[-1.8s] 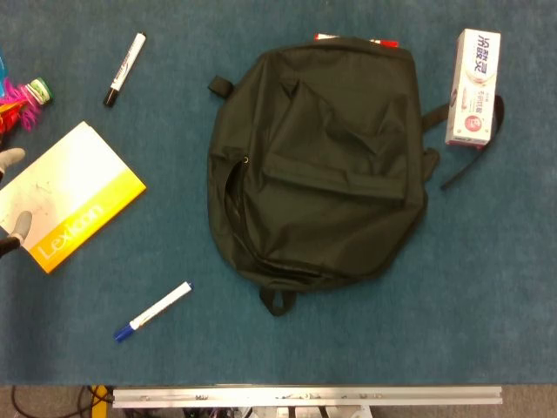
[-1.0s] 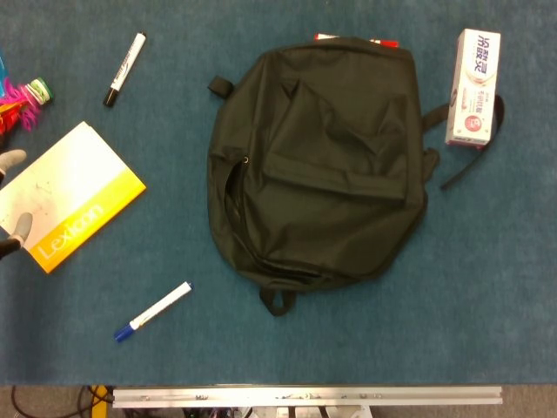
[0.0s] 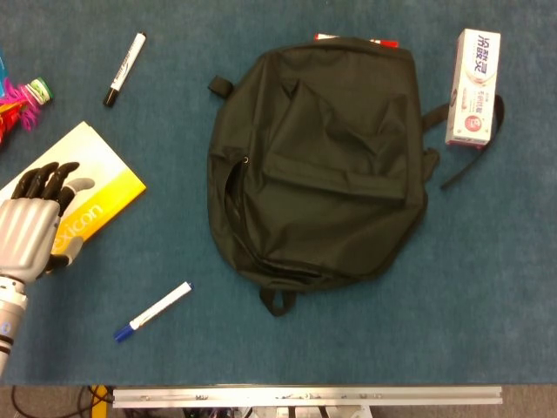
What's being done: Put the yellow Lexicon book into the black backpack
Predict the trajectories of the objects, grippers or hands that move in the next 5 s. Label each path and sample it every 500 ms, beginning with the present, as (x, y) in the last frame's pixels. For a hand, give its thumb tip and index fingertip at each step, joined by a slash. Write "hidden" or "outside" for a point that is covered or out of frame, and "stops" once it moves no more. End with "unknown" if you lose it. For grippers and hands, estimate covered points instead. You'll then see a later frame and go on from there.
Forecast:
yellow Lexicon book: (66, 196) (66, 196) (66, 196) (66, 196) (66, 197) (64, 195) (55, 179) (44, 159) (36, 144) (38, 139) (48, 144)
left robot hand: (78, 239)/(92, 183) (86, 257)/(99, 190) (93, 263)/(104, 192) (88, 259)/(95, 189) (82, 253)/(85, 183) (80, 244)/(79, 177) (67, 225)/(68, 171) (47, 204)/(52, 170) (33, 184)/(39, 167) (32, 177)/(37, 168) (35, 173)/(39, 165)

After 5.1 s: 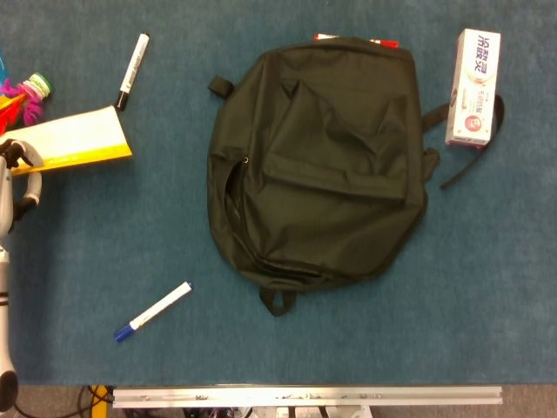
yellow Lexicon book: (50, 145) (60, 148) (69, 159) (73, 170) (71, 177) (70, 180) (69, 180) (98, 182) (171, 184) (248, 192) (291, 192)
black backpack: (317, 165) (317, 165) (317, 165) (317, 165) (317, 165) (317, 165) (317, 165) (315, 164) (313, 163) (308, 159) (305, 157)
left robot hand: (36, 172)/(40, 165) (36, 175)/(42, 168) (38, 186)/(44, 179) (38, 198)/(45, 191) (37, 204)/(44, 198) (34, 207)/(41, 201) (32, 207)/(40, 201) (54, 204)/(60, 198) (119, 199)/(126, 191) (197, 198)/(204, 191) (249, 191)/(257, 185)
right robot hand: outside (464, 251)/(438, 182) (419, 260)/(388, 196) (352, 272)/(317, 214) (319, 275)/(283, 223) (312, 253)/(284, 207) (307, 205)/(295, 188) (313, 146)/(304, 136) (305, 113)/(297, 102) (293, 92)/(285, 81) (286, 86)/(278, 74)

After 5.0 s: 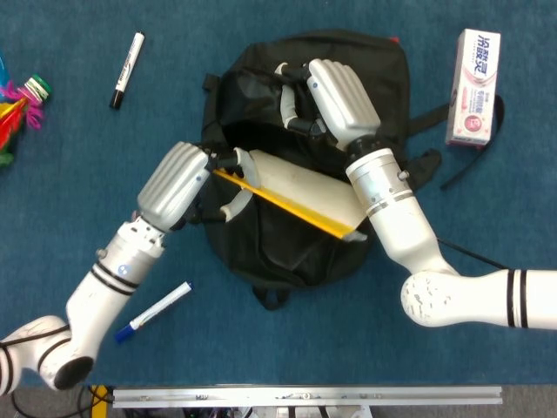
yellow Lexicon book: (291, 192) (273, 158) (268, 151) (283, 153) (277, 157) (278, 161) (278, 154) (275, 152) (250, 159) (240, 164) (238, 168)
black backpack: (305, 157) (303, 156) (302, 155) (301, 154) (293, 146) (288, 144) (289, 145) (289, 145) (277, 133) (268, 133) (266, 135)
white and pink toothpaste box: (473, 87) (473, 87) (473, 87) (473, 88) (469, 89) (464, 91) (464, 91) (464, 91) (456, 92) (443, 94) (440, 94)
left robot hand: (249, 191)/(257, 185) (238, 152)/(245, 144) (234, 142)/(240, 132) (256, 149)/(261, 142) (254, 157)/(260, 152) (257, 159)/(262, 152) (265, 153)/(265, 130) (261, 155)/(264, 113) (226, 180)/(230, 115) (214, 199)/(225, 127) (184, 198)/(192, 119)
right robot hand: (286, 86)/(278, 74) (284, 87)/(276, 73) (283, 79)/(277, 65) (283, 74)/(277, 59) (285, 72)/(280, 56) (281, 75)/(276, 59) (280, 79)/(275, 62) (283, 78)/(278, 61) (290, 71)/(286, 53) (296, 74)/(291, 55) (293, 90)/(288, 72)

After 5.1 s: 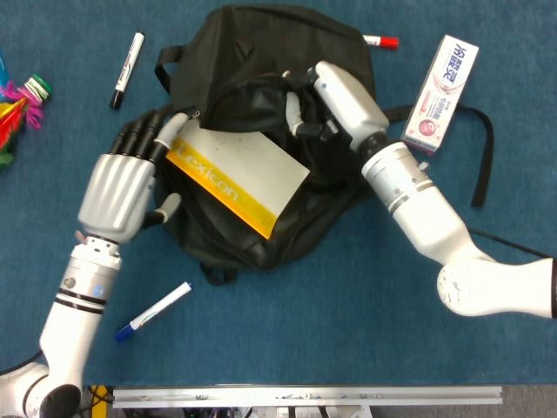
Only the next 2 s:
yellow Lexicon book: (238, 169) (223, 165) stops
left robot hand: (177, 197)/(184, 117) (153, 190)/(152, 108) (129, 188)/(128, 106) (86, 184)/(77, 102) (49, 190)/(36, 107)
right robot hand: (292, 94)/(286, 76) (265, 159)/(253, 68) (336, 146)/(323, 62) (451, 124)/(439, 77) outside

